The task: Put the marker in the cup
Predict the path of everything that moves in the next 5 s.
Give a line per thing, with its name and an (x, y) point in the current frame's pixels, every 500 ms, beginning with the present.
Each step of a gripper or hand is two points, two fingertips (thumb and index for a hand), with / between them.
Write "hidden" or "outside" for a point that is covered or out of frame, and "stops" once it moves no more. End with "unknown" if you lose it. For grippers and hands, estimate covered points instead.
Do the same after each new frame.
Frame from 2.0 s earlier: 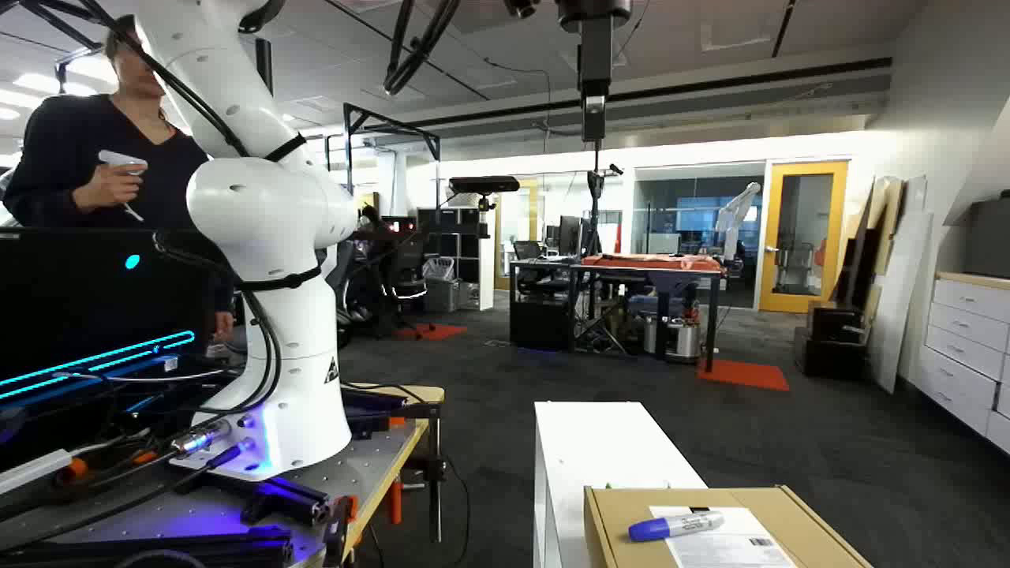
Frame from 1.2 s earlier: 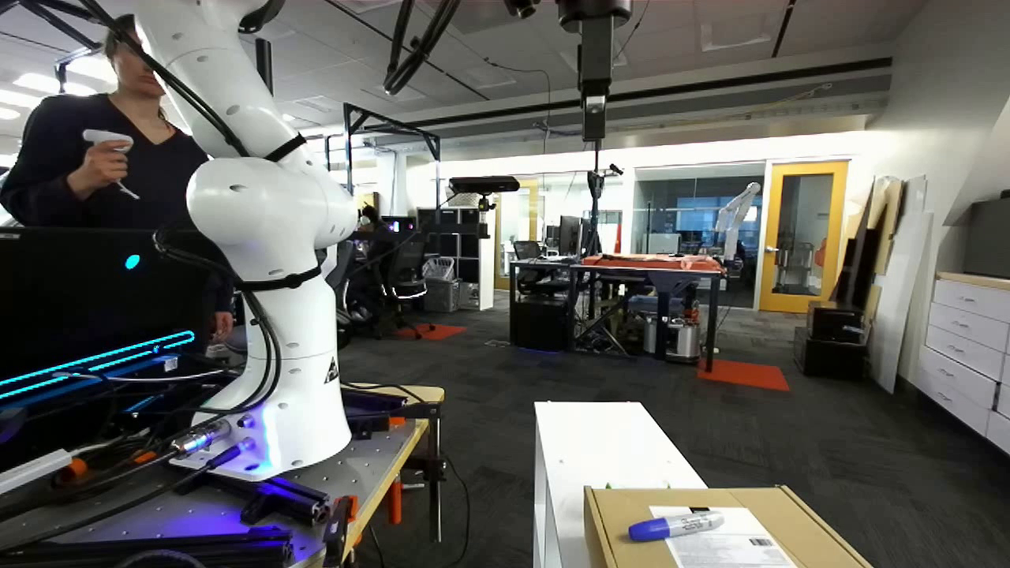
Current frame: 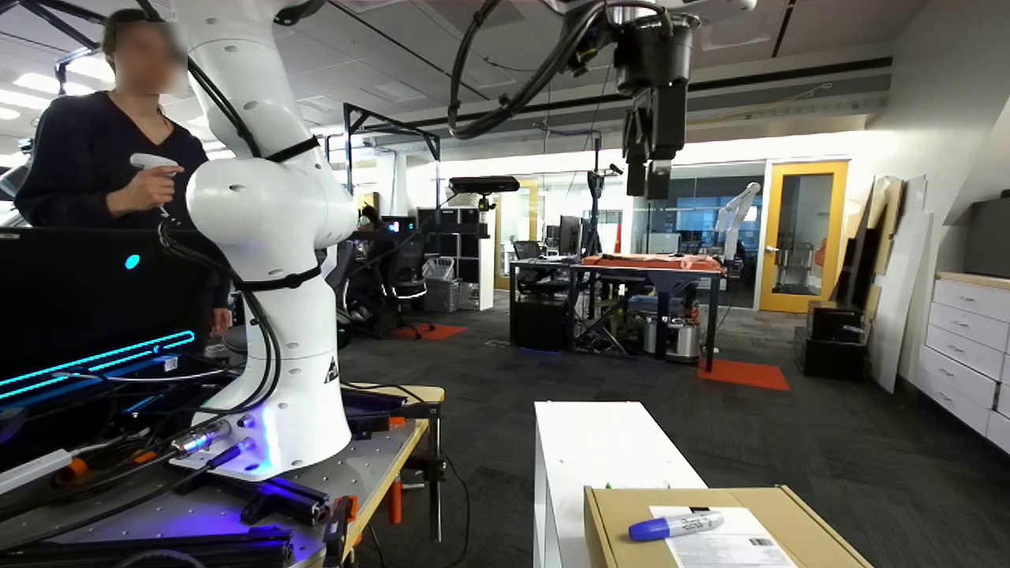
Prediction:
white VR controller: (155, 175) (172, 194) (174, 190) (149, 187) (144, 189) (157, 207) (168, 224) (172, 232) hidden (153, 136) (153, 112)
hand on the left: (172, 169)/(175, 183) (182, 191)/(191, 202) (183, 187)/(193, 198) (158, 185)/(167, 193) (156, 185)/(164, 196) (164, 205)/(174, 213) outside outside outside (163, 128)/(176, 139) (162, 105)/(177, 116)
gripper: (660, 200)/(638, 198) (678, 246)/(648, 236) (695, 283)/(658, 267) (697, 288)/(659, 272) (727, 292)/(681, 278) (759, 316)/(704, 300) (767, 361)/(709, 340) (777, 408)/(713, 383) (774, 440)/(712, 410) (767, 449)/(706, 417) (757, 459)/(699, 426)

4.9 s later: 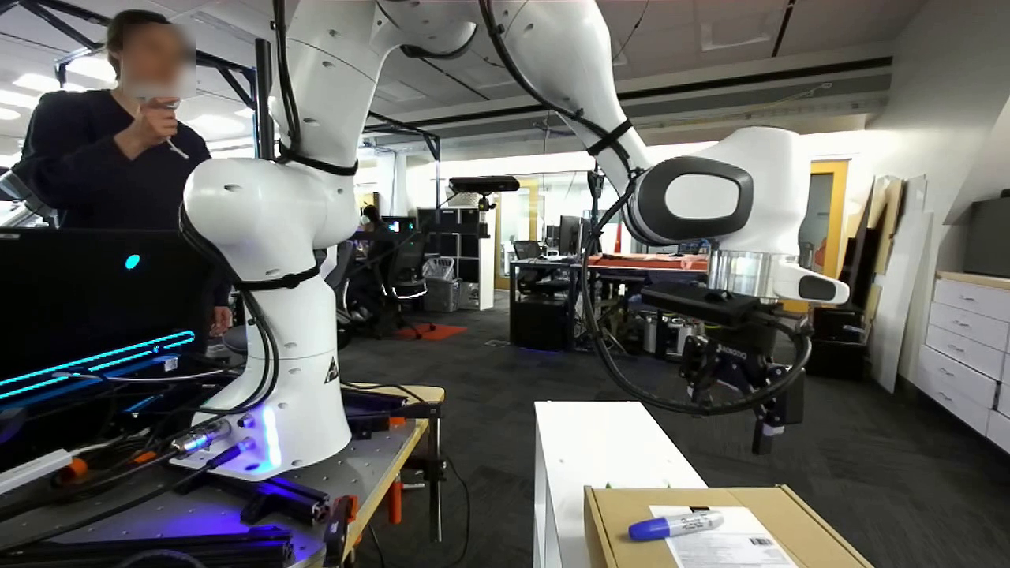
blue-capped marker: (675, 525) (675, 525) (675, 525) (675, 525) (675, 525) (675, 525) (677, 525) (683, 527) (689, 512) (671, 491) (637, 468)
white VR controller: (153, 110) (152, 119) (164, 131) (172, 135) (172, 145) (172, 147) (172, 136) (172, 130) (180, 119) (200, 120) (229, 127)
hand on the left: (163, 104)/(177, 115) (162, 111)/(176, 124) (172, 125)/(186, 139) (181, 127)/(193, 141) (182, 138)/(194, 151) (181, 141)/(194, 152) (180, 129)/(193, 141) (180, 123)/(191, 134) (188, 113)/(199, 125) (207, 114)/(219, 126) (233, 124)/(247, 132)
gripper: (761, 454)/(702, 421) (742, 500)/(687, 459) (746, 524)/(691, 479) (725, 515)/(676, 473) (706, 522)/(660, 479) (695, 542)/(650, 497) (698, 543)/(667, 514) (695, 537)/(685, 529) (705, 530)/(695, 522) (682, 504)/(672, 497) (635, 479)/(626, 473)

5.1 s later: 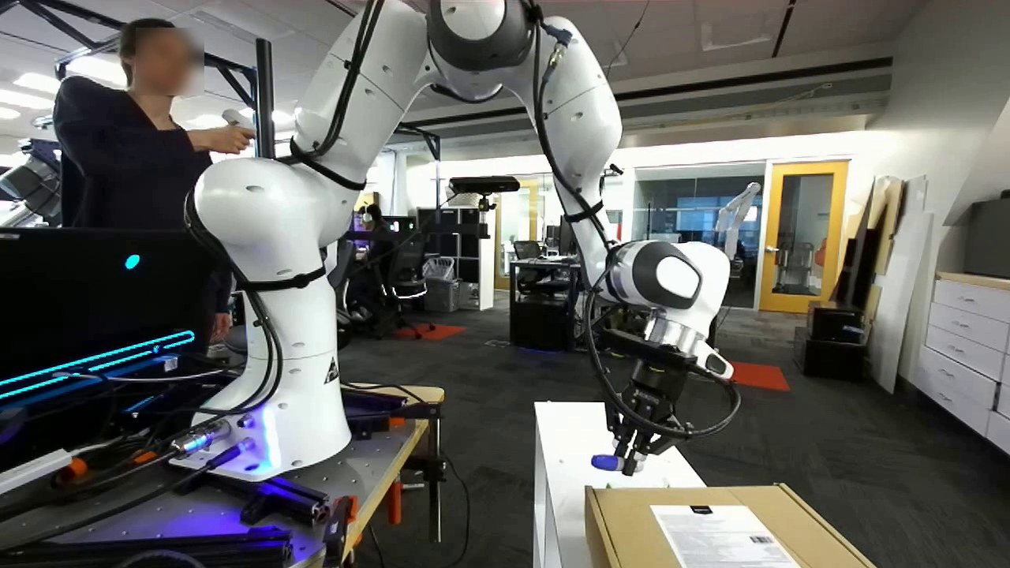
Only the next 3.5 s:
blue-capped marker: (628, 462) (628, 457) (628, 452) (635, 464) (639, 480) stops
white VR controller: (237, 129) (251, 137) (265, 144) (270, 160) (269, 153) (254, 125) (210, 106) (174, 101)
hand on the left: (240, 126)/(254, 134) (255, 133)/(269, 141) (269, 140)/(284, 147) (268, 153)/(284, 161) outside (258, 122)/(275, 131) (214, 101)/(232, 108) (180, 95)/(194, 104)
gripper: (628, 475)/(619, 469) (625, 468)/(615, 464) (633, 466)/(623, 463) (644, 482)/(633, 480) (653, 494)/(634, 492) (680, 479)/(634, 475) (709, 468)/(647, 457) (731, 469)/(667, 441)

